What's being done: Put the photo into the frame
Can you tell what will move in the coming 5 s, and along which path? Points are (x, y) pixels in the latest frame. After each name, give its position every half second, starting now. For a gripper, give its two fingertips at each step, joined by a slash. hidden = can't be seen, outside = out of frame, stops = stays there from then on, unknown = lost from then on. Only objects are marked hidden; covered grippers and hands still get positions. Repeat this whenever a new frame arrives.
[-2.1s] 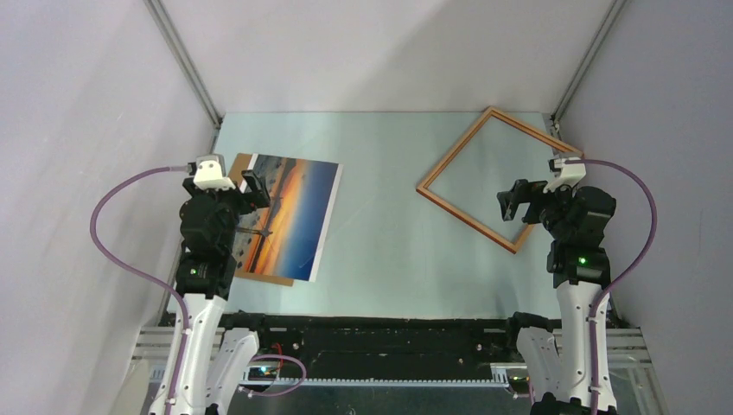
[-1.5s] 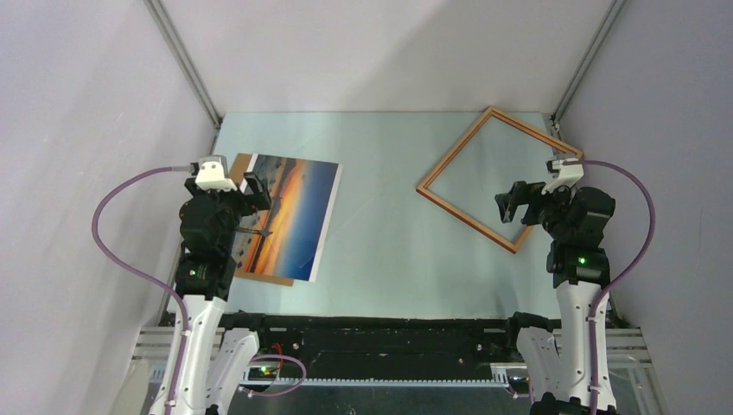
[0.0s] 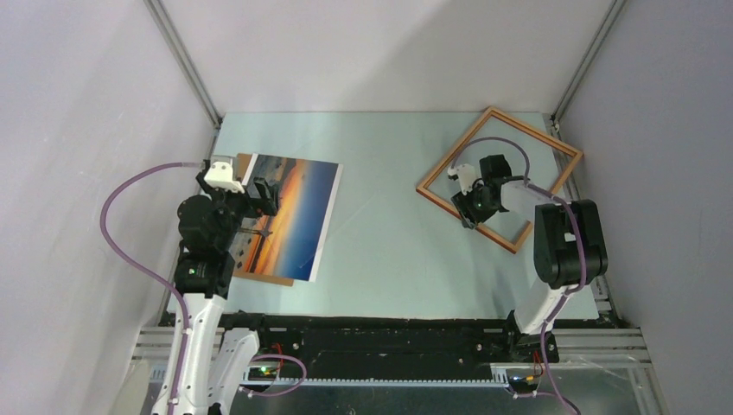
wooden picture frame: (499, 180) (480, 190) (462, 200) (454, 203) (448, 206) stops
robot's left gripper: (241, 178)/(277, 181) (237, 178)/(273, 180) (230, 176)/(267, 177) (237, 188)/(271, 188) (240, 184)/(272, 185) (246, 173)/(275, 173) (258, 174)/(284, 170) (263, 166)/(288, 160) (272, 166)/(295, 156) (275, 168)/(296, 158) (274, 173)/(296, 164)
robot's right gripper: (464, 225)/(476, 216) (455, 229)/(457, 226) (447, 261)/(447, 257) (445, 271)/(445, 264) (431, 260)/(438, 232) (385, 224)/(401, 202) (354, 220)/(373, 214) (350, 216)/(367, 220) (344, 210)/(358, 219) (340, 203)/(352, 214) (345, 206)/(360, 215)

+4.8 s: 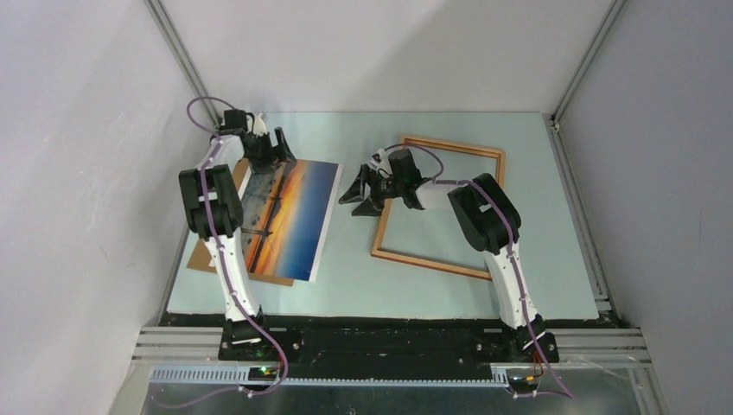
clear plastic sheet: (307, 190) (308, 191) (309, 192) (309, 193) (309, 193) (311, 193) (316, 190) (327, 184) (366, 180) (403, 189) (443, 199)
robot's left gripper: (275, 171)/(296, 162) (272, 178)/(295, 171) (270, 187)/(294, 181) (268, 193)/(292, 189) (267, 197)/(291, 194) (272, 203)/(294, 199) (282, 204)/(304, 202) (279, 195)/(301, 194) (277, 177)/(300, 176) (300, 164)/(322, 165) (328, 160)/(351, 164)
robot's right gripper: (341, 202)/(353, 212) (358, 208)/(376, 214) (353, 207)/(371, 215) (349, 201)/(363, 211) (350, 198)/(360, 208) (350, 200)/(356, 206) (355, 203)/(356, 204) (368, 192)/(368, 192) (403, 179)/(403, 179) (444, 195)/(444, 195) (486, 206)/(486, 206)

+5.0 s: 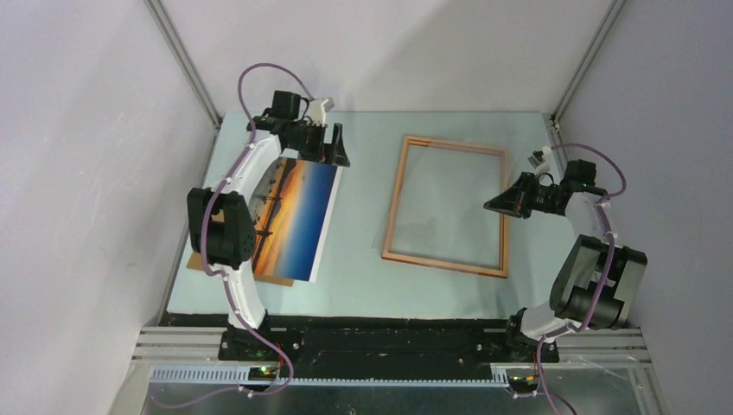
clear plastic sheet: (442, 198) (455, 210) (454, 209) (452, 207) (450, 205) (449, 206) (447, 206) (446, 206) (446, 205) (449, 202) (451, 201)
robot's left gripper: (327, 161)/(349, 164) (365, 170)/(389, 174) (376, 178)/(401, 181) (384, 197)/(409, 200) (386, 198)/(410, 200) (387, 197)/(411, 200) (389, 197)/(414, 201) (390, 197)/(414, 201) (389, 197)/(414, 202) (380, 185)/(405, 191) (377, 184)/(394, 188)
robot's right gripper: (484, 205)/(484, 205) (497, 226)/(497, 226) (499, 229)/(499, 229) (498, 220)/(499, 222) (496, 212)/(496, 214) (499, 209)/(499, 212) (491, 206)/(491, 209) (483, 203)/(483, 206) (486, 204)/(486, 204) (498, 200)/(498, 200) (499, 198)/(499, 198)

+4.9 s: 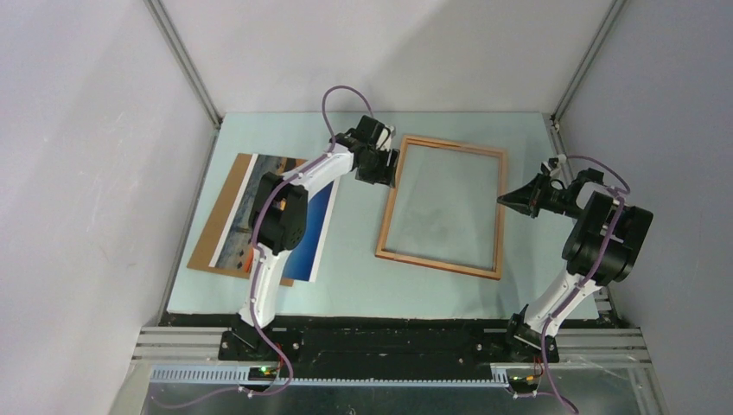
wooden picture frame: (446, 206) (446, 206) (445, 210) (440, 216) (427, 209) (423, 210) (421, 213) stops
clear plastic sheet: (450, 201) (452, 201) (452, 201) (446, 202) (429, 201) (423, 201) (420, 201) (420, 204) (420, 207) stops
robot's left gripper: (376, 183)/(395, 186) (382, 193)/(396, 196) (391, 200)/(395, 200) (388, 206)/(388, 206) (371, 211)/(371, 211) (366, 215)/(366, 215) (365, 218)/(365, 218) (363, 220)/(367, 219) (352, 219)/(371, 215) (338, 210)/(362, 206) (336, 209)/(361, 205)
robot's right gripper: (499, 198)/(499, 198) (502, 199)/(502, 199) (502, 199)/(502, 199) (494, 198)/(494, 198) (475, 191)/(475, 191) (464, 185)/(464, 185) (464, 184)/(464, 184) (465, 186)/(465, 186) (464, 187)/(464, 187) (457, 191)/(457, 191) (454, 193)/(454, 193)

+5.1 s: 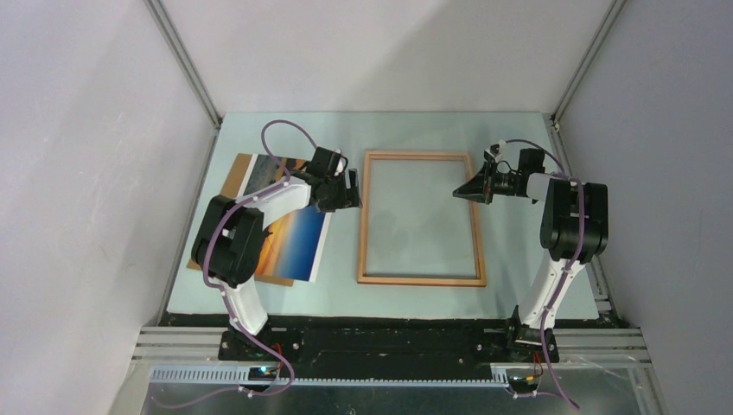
robot's right gripper: (453, 193)/(453, 193) (450, 191)/(450, 191) (451, 197)/(451, 197) (454, 199)/(454, 199) (454, 204)/(454, 204) (454, 207)/(454, 207) stops

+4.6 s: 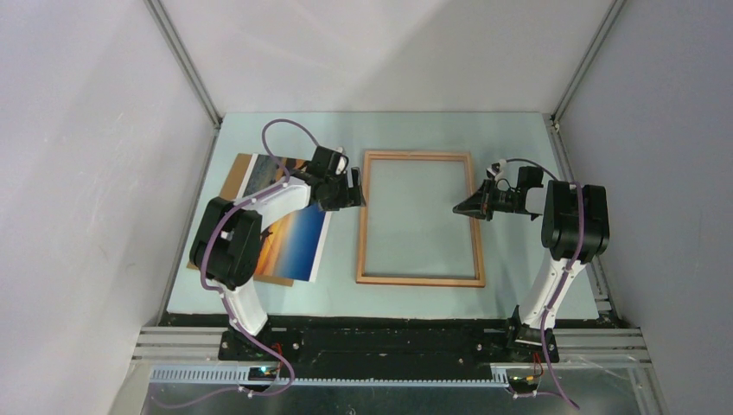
robot's left gripper: (340, 208)/(365, 204) (342, 209)/(366, 205) (343, 209)/(367, 206) (348, 207)/(375, 204) (353, 199)/(381, 198) (361, 199)/(389, 199) (389, 199)/(417, 202) (415, 211)/(441, 217) (418, 220)/(444, 224) stops

